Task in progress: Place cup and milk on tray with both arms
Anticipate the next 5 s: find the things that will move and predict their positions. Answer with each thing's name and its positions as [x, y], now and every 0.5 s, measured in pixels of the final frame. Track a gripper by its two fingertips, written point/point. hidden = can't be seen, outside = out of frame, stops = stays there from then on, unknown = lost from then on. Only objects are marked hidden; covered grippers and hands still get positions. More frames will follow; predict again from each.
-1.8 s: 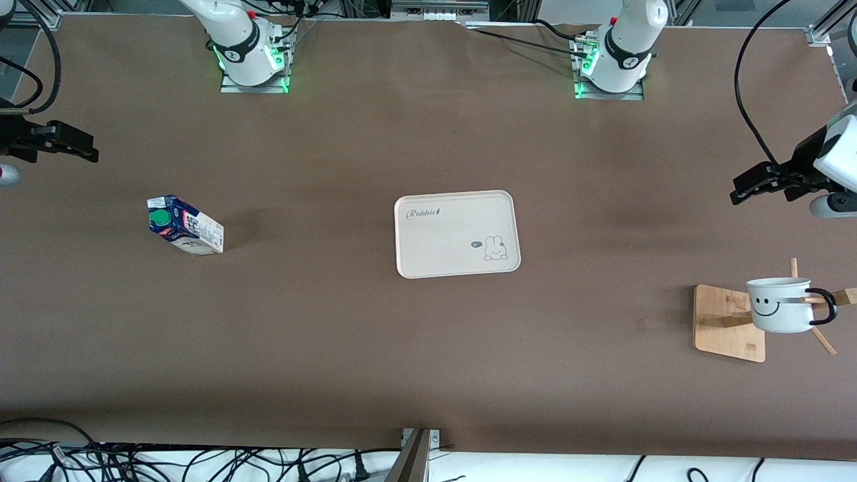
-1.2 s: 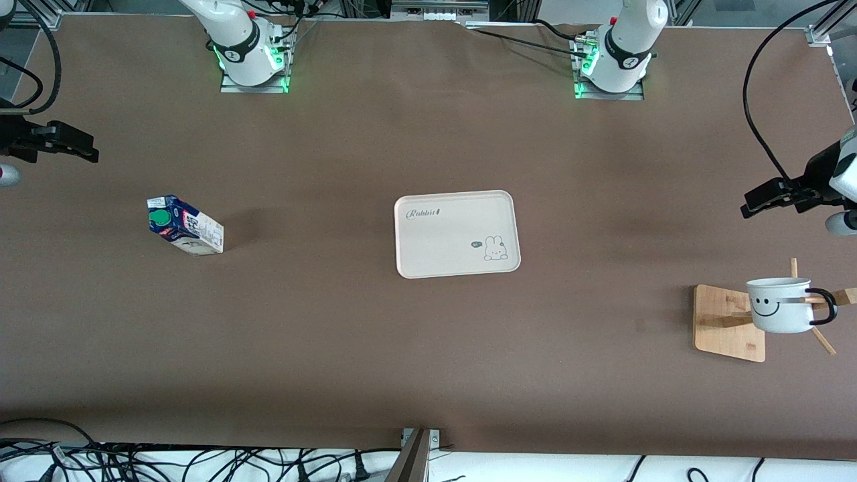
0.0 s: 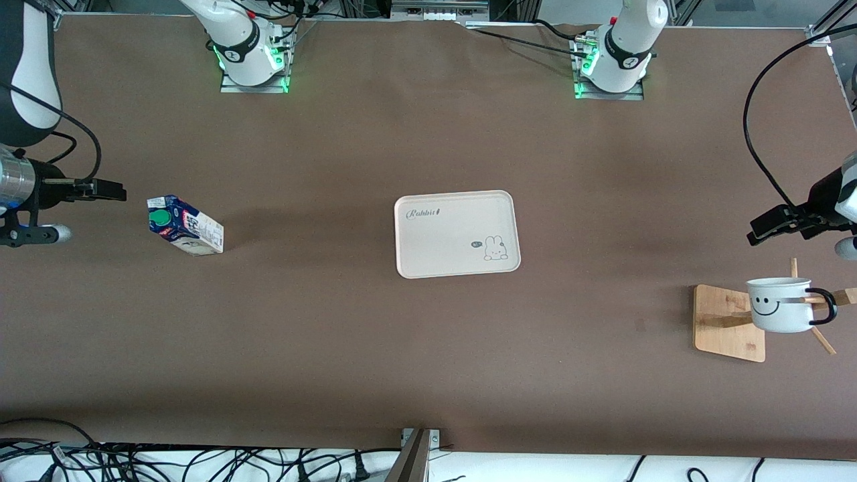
blue and white milk carton: [186, 226] [186, 226] [186, 226] [186, 226] [186, 226] [186, 226] [186, 226] [185, 225] [190, 229] [222, 226] [287, 212]
robot's left gripper: [751, 241]/[800, 235] [752, 241]/[802, 235] [746, 236]/[795, 231] [742, 232]/[791, 229] [737, 230]/[786, 227] [729, 230]/[780, 228] [716, 254]/[766, 254] [715, 274]/[766, 275] [719, 289]/[770, 291] [729, 295]/[781, 296] [744, 295]/[793, 296]
robot's right gripper: [73, 196]/[121, 196] [102, 213]/[147, 211] [110, 214]/[154, 212] [117, 213]/[160, 211] [128, 208]/[169, 205] [134, 207]/[174, 205] [138, 208]/[178, 206] [150, 209]/[176, 207] [159, 212]/[178, 210] [185, 209]/[207, 207] [262, 184]/[286, 183]

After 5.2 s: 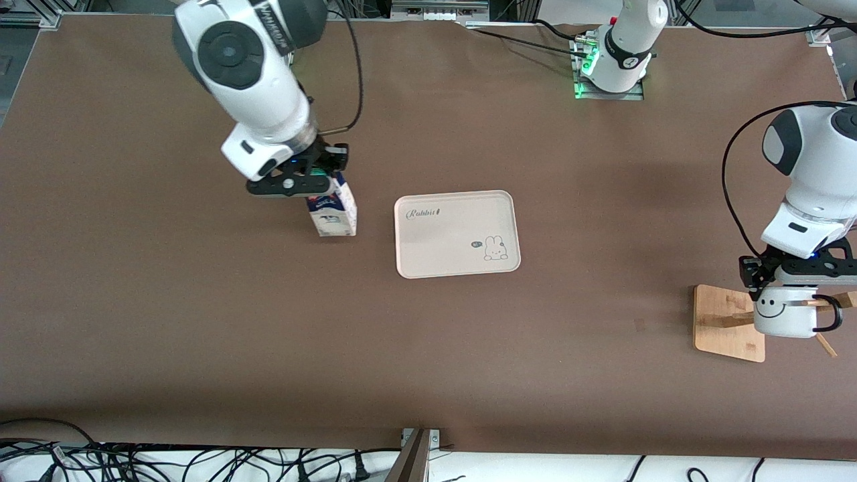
blue and white milk carton: [329, 202] [377, 199] [416, 202] [423, 206] stops
white smiley cup: [790, 311] [793, 312] [789, 312] [771, 314] [761, 308] [715, 268] [649, 237] [605, 222] [552, 213] hidden hidden
robot's left gripper: [753, 298]/[783, 298] [757, 299]/[763, 299] [751, 300]/[757, 300] [736, 300]/[742, 301] [724, 291]/[730, 291] [684, 249]/[690, 250] [627, 216]/[632, 217] [589, 194]/[593, 195] [541, 189]/[545, 192] [502, 184]/[506, 186] [488, 186]/[492, 188]
robot's right gripper: [305, 175]/[329, 174] [360, 170]/[382, 170] [399, 177]/[420, 175] [407, 184]/[427, 182] [410, 192]/[430, 191] [407, 197]/[426, 196] [399, 195]/[438, 193] [395, 189]/[437, 189] [352, 173]/[400, 175] [266, 185]/[314, 195] [179, 194]/[228, 202]

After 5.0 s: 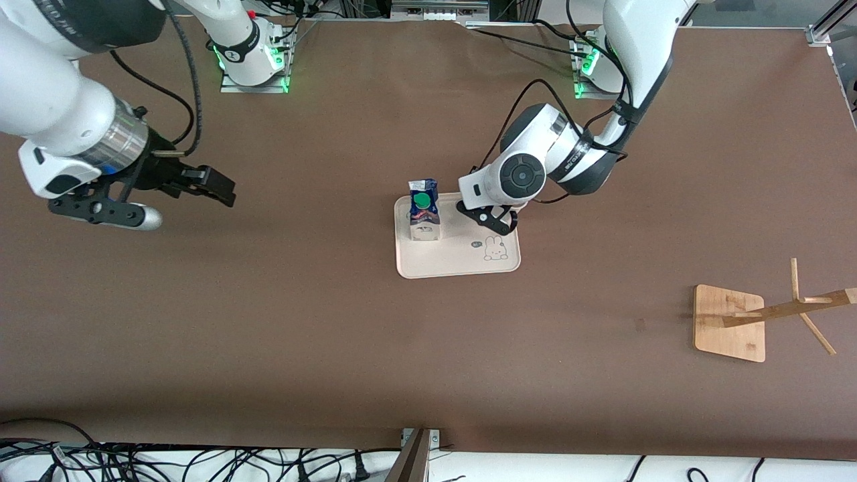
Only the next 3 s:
robot's left gripper: [488, 186]/[492, 188] [482, 190]/[486, 192] [474, 191]/[494, 201] [475, 198]/[508, 213] [524, 214]/[563, 226] [634, 199]/[680, 204] [692, 177]/[745, 177]
robot's right gripper: [179, 194]/[228, 202] [115, 195]/[167, 202] [73, 174]/[128, 182] [65, 173]/[118, 181] [73, 170]/[126, 173] [62, 168]/[117, 171] [60, 168]/[116, 171]

